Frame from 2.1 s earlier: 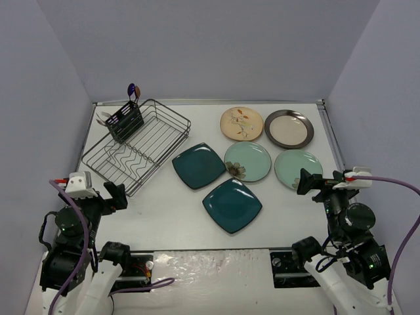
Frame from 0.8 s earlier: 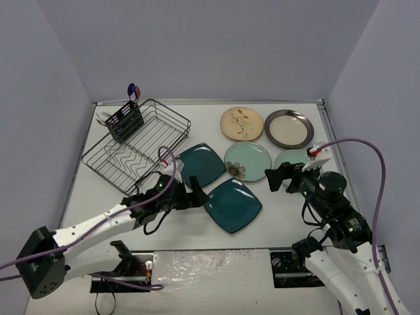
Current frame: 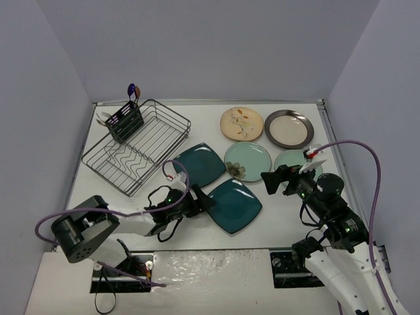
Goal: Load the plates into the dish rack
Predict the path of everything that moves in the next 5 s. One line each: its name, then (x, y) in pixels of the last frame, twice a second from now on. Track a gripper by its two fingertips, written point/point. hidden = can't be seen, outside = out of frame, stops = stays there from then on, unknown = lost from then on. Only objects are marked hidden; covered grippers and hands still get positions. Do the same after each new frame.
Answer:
dark teal square plate: (232, 205) (237, 207) (238, 210) (230, 213) (221, 211) (219, 200) (220, 199) (220, 198) (218, 195) (217, 193) (216, 191)
robot's left gripper: (204, 206)/(215, 202) (215, 205)/(220, 202) (217, 207)/(218, 206) (207, 207)/(208, 206) (200, 204)/(201, 203) (196, 191)/(196, 191) (196, 190)/(196, 190) (196, 187)/(197, 187) (196, 184)/(196, 184) (194, 180)/(195, 181) (193, 177)/(195, 177)
robot's right gripper: (262, 173)/(285, 167) (262, 173)/(286, 167) (262, 173)/(285, 168) (252, 181)/(274, 178) (239, 189)/(256, 184) (231, 194)/(244, 189) (228, 193)/(236, 188) (226, 195)/(234, 190) (229, 194)/(230, 192) (229, 193)/(230, 192) (229, 190)/(230, 190)

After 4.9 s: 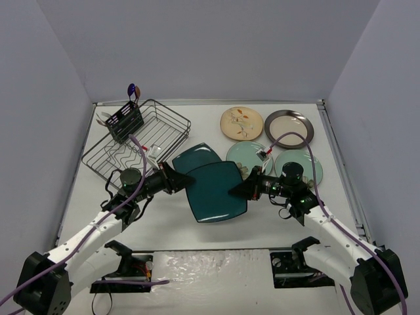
dark teal square plate: (216, 192) (215, 188) (213, 177) (211, 173) (211, 172) (209, 176) (197, 168) (150, 151) (111, 131) stops
robot's left gripper: (193, 177)/(195, 178) (186, 171)/(194, 171) (188, 169)/(195, 169) (193, 171)/(196, 172) (196, 173)/(197, 173) (194, 176)/(195, 177) (185, 168)/(186, 169) (143, 149)/(146, 150) (101, 127)/(104, 128) stops
robot's right gripper: (228, 191)/(229, 190) (229, 188)/(230, 187) (226, 179)/(227, 178) (224, 174)/(225, 173) (223, 173)/(224, 173) (223, 173)/(226, 171) (227, 169)/(239, 163) (240, 164)/(257, 160) (236, 169)/(253, 163) (230, 173)/(247, 168) (226, 172)/(242, 168)

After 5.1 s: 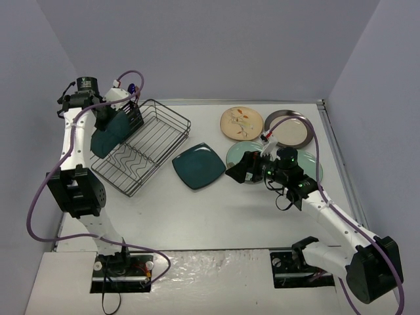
dark teal square plate: (199, 165) (199, 165) (199, 165) (199, 165) (199, 165) (199, 165) (199, 165) (198, 165) (198, 166) (203, 169) (212, 166)
robot's left gripper: (103, 126)/(105, 128) (107, 133)/(109, 134) (99, 129)/(108, 135) (92, 126)/(111, 136) (74, 118)/(103, 120) (108, 167)/(133, 163) (113, 170)/(137, 167) (113, 170)/(138, 168) (114, 170)/(138, 168) (124, 170)/(146, 167) (156, 164)/(175, 164)
robot's right gripper: (226, 172)/(242, 167) (226, 171)/(241, 168) (226, 172)/(241, 169) (225, 172)/(240, 169) (223, 175)/(238, 177) (212, 180)/(228, 186) (205, 170)/(216, 180) (206, 170)/(211, 178) (210, 177)/(210, 178) (219, 178)/(219, 179) (231, 172)/(232, 173)

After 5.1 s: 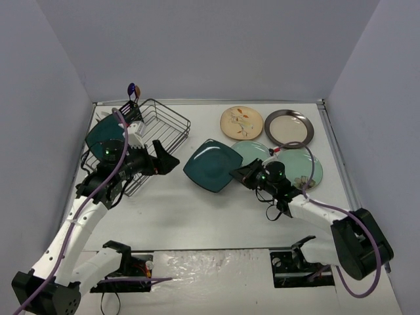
dark teal square plate: (213, 165) (208, 160) (204, 161) (202, 164) (193, 160) (160, 146) (115, 138) (107, 135) (109, 134) (115, 137) (118, 142)
robot's left gripper: (160, 160)/(179, 161) (170, 149)/(188, 147) (182, 153)/(194, 151) (190, 154)/(192, 154) (183, 156)/(185, 156) (144, 133)/(146, 134) (110, 127)/(113, 128) (102, 123)/(104, 125) (108, 122)/(110, 124) (114, 127)/(116, 128) (117, 131)/(119, 133)
robot's right gripper: (231, 172)/(231, 172) (228, 167)/(228, 167) (226, 166)/(226, 166) (225, 166)/(225, 167) (223, 165)/(229, 168) (228, 169)/(240, 169) (229, 171)/(242, 171) stops

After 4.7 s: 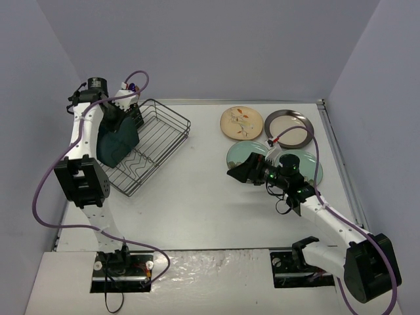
light green flower plate: (249, 161) (249, 161) (249, 161) (249, 161) (249, 161) (249, 161) (248, 160) (245, 162) (234, 165) (223, 161) (220, 157)
robot's left gripper: (116, 130)/(118, 132) (115, 131)/(119, 133) (105, 125)/(122, 134) (90, 124)/(118, 127) (121, 164)/(145, 164) (122, 169)/(146, 170) (121, 169)/(145, 169) (122, 169)/(146, 170) (143, 168)/(163, 166) (177, 165)/(195, 162) (200, 160)/(208, 158)
robot's right gripper: (228, 171)/(241, 173) (230, 172)/(243, 173) (234, 171)/(249, 172) (249, 175)/(266, 182) (257, 179)/(273, 192) (259, 172)/(269, 185) (258, 165)/(263, 174) (260, 173)/(260, 174) (253, 175)/(254, 176) (242, 165)/(243, 166) (240, 162)/(240, 163)

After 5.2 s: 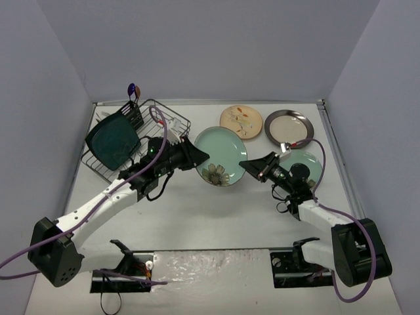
light green flower plate: (220, 156) (196, 160) (136, 125) (118, 137) (120, 143) (124, 147) stops
robot's left gripper: (205, 156)/(207, 155) (187, 161)/(190, 161) (127, 120)/(131, 122) (110, 128)/(113, 130) (113, 134)/(115, 136) (119, 141)/(121, 143) (110, 129)/(123, 138) (90, 118)/(118, 125) (114, 152)/(141, 155) (119, 162)/(144, 163) (117, 162)/(143, 163)
robot's right gripper: (240, 162)/(240, 163) (236, 161)/(243, 166) (236, 168)/(248, 170) (236, 169)/(248, 171) (236, 170)/(248, 172) (236, 171)/(249, 174) (242, 172)/(257, 176) (271, 165)/(291, 176) (303, 177)/(317, 196) (303, 179)/(311, 198) (308, 174)/(312, 188)

